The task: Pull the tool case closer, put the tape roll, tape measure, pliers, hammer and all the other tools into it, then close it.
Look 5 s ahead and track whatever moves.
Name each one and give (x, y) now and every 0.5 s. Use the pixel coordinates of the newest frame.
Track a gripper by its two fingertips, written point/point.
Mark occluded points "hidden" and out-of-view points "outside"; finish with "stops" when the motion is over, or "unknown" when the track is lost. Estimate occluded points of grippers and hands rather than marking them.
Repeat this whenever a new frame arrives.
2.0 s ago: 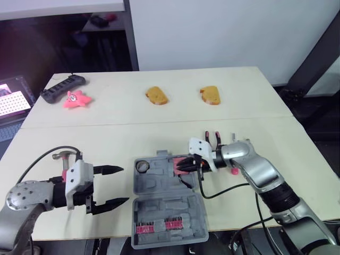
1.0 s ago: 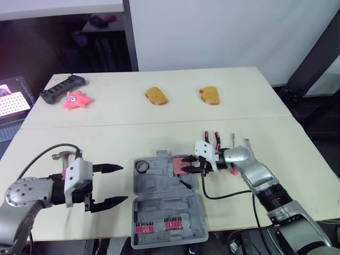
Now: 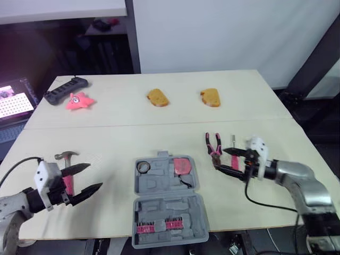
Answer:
pink and black pliers: (214, 150) (214, 150) (214, 150) (214, 150) (215, 151) (217, 151) (214, 150) (212, 148) (205, 139) (199, 129) (178, 155)
left gripper: (91, 164)/(103, 183) (58, 170)/(77, 181) (50, 170)/(71, 178) (62, 159)/(89, 161) (81, 155)/(104, 162) (132, 141)/(141, 167) (148, 149)/(148, 177) (140, 153)/(142, 181) (138, 153)/(141, 180) (135, 154)/(140, 179) (114, 161)/(120, 186)
right gripper: (215, 167)/(223, 150) (247, 164)/(262, 153) (245, 156)/(259, 145) (197, 154)/(198, 131) (196, 162)/(196, 138) (206, 168)/(215, 148) (208, 166)/(226, 156) (205, 162)/(220, 154) (205, 151)/(214, 146) (204, 141)/(208, 138) (191, 160)/(192, 155)

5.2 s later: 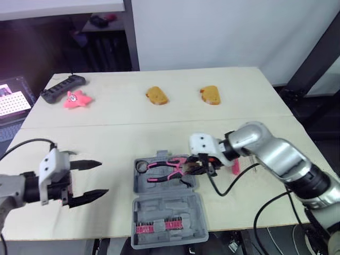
pink and black pliers: (171, 169) (163, 176) (158, 181) (158, 182) stops
left gripper: (102, 164)/(109, 190) (99, 173)/(106, 201) (98, 177)/(106, 206) (101, 174)/(108, 203) (104, 173)/(110, 202) (103, 172)/(108, 200) (106, 172)/(110, 201) (107, 171)/(111, 200) (107, 173)/(112, 200) (108, 179)/(112, 200) (111, 196)/(111, 199)
right gripper: (184, 172)/(185, 166) (175, 177)/(175, 173) (169, 182)/(169, 178) (164, 181)/(164, 178) (158, 179)/(158, 177) (157, 186)/(157, 183) (158, 187)/(158, 184) (160, 179)/(160, 176) (160, 175)/(160, 173) (168, 175)/(168, 173) (196, 183)/(196, 182)

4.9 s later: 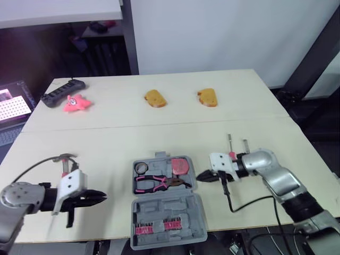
grey tool case: (168, 202) (168, 202) (168, 202) (169, 194) (168, 186) (167, 184) (167, 183) (166, 182) (167, 181) (169, 181) (171, 181)
pink tape measure: (180, 166) (180, 166) (180, 166) (182, 161) (183, 155) (181, 154) (180, 153) (181, 152) (181, 152) (183, 152) (186, 152)
black tape roll: (141, 168) (141, 168) (141, 168) (144, 161) (145, 154) (144, 154) (144, 153) (144, 152) (145, 151) (147, 151) (150, 151)
pink and black pliers: (159, 183) (159, 183) (159, 183) (161, 177) (161, 170) (160, 168) (160, 167) (160, 166) (160, 165) (163, 165) (165, 165)
thin clear tester screwdriver: (249, 156) (249, 156) (249, 156) (249, 156) (248, 155) (248, 155) (248, 155) (248, 155) (250, 156) (253, 157) (256, 158)
pink-handled hammer: (66, 177) (66, 177) (66, 177) (66, 177) (65, 177) (65, 177) (65, 177) (66, 177) (67, 176) (69, 175) (72, 173)
left gripper: (107, 194)/(107, 198) (125, 200)/(126, 202) (136, 197)/(136, 199) (140, 188)/(140, 189) (140, 179)/(140, 181) (140, 177)/(140, 179) (140, 177)/(140, 178) (134, 172)/(134, 174) (108, 160)/(116, 169) (75, 155)/(90, 171) (78, 152)/(91, 169)
right gripper: (196, 180)/(196, 178) (195, 193)/(195, 192) (191, 192)/(191, 190) (192, 186)/(192, 185) (191, 179)/(191, 178) (190, 177)/(190, 175) (189, 176)/(189, 174) (191, 174)/(191, 173) (205, 170)/(210, 161) (236, 162)/(249, 149) (250, 160)/(265, 150)

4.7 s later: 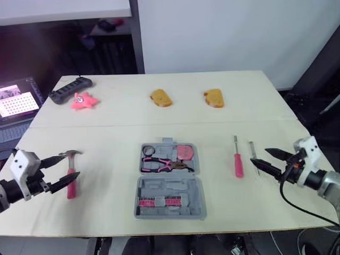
thin clear tester screwdriver: (255, 158) (257, 158) (259, 159) (258, 158) (257, 157) (253, 152) (248, 134) (210, 145) (171, 172) (160, 181) (159, 181)
pink-handled hammer: (71, 174) (73, 173) (75, 171) (74, 172) (72, 173) (70, 174) (68, 175) (67, 176) stops
left gripper: (65, 156)/(80, 172) (86, 148)/(98, 167) (106, 141)/(115, 161) (121, 143)/(128, 165) (134, 147)/(140, 172) (141, 153)/(146, 178) (137, 153)/(142, 176) (116, 167)/(122, 191) (101, 182)/(109, 206) (99, 185)/(109, 209) (98, 183)/(109, 207)
right gripper: (250, 159)/(265, 149) (251, 160)/(266, 150) (252, 162)/(267, 151) (251, 160)/(266, 149) (251, 158)/(265, 145) (249, 152)/(261, 141) (245, 135)/(250, 129) (209, 147)/(211, 143) (172, 173)/(172, 169) (160, 183)/(160, 179) (157, 185)/(157, 178)

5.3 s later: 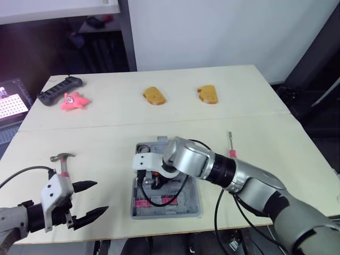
left gripper: (98, 183)/(109, 206) (101, 178)/(111, 201) (100, 174)/(110, 197) (95, 170)/(106, 192) (89, 167)/(101, 187) (53, 170)/(72, 181) (30, 171)/(53, 178) (26, 171)/(52, 175) (34, 169)/(60, 170) (47, 163)/(69, 164) (61, 158)/(78, 158)
right gripper: (155, 186)/(155, 178) (149, 182)/(149, 174) (151, 177)/(152, 169) (166, 171)/(168, 160) (180, 165)/(184, 152) (235, 162)/(249, 153) (258, 155)/(275, 147) (219, 149)/(226, 132) (192, 149)/(193, 126) (190, 151)/(191, 127) (187, 152)/(188, 129)

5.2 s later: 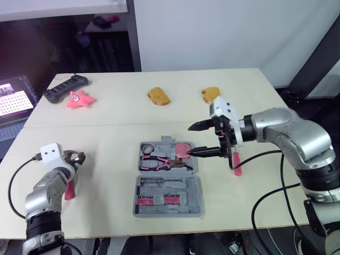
pink-handled hammer: (69, 174) (71, 177) (77, 176) (79, 176) (82, 171) (92, 161) (128, 177) (152, 187) (164, 186) (167, 188) (167, 190)
left gripper: (66, 156)/(82, 156) (65, 166)/(77, 167) (75, 164)/(81, 165) (75, 165)/(86, 163) (82, 159)/(87, 159) (100, 150)/(104, 151) (148, 172)/(149, 178) (169, 184)/(170, 189) (181, 184)/(181, 189) (182, 184)/(183, 191) (175, 175)/(180, 193)
right gripper: (186, 153)/(188, 130) (186, 148)/(189, 125) (184, 145)/(188, 123) (184, 144)/(188, 122) (185, 143)/(190, 121) (193, 149)/(197, 127) (205, 174)/(210, 150) (208, 186)/(215, 162) (208, 185)/(216, 162) (207, 181)/(217, 158) (206, 178)/(216, 156)

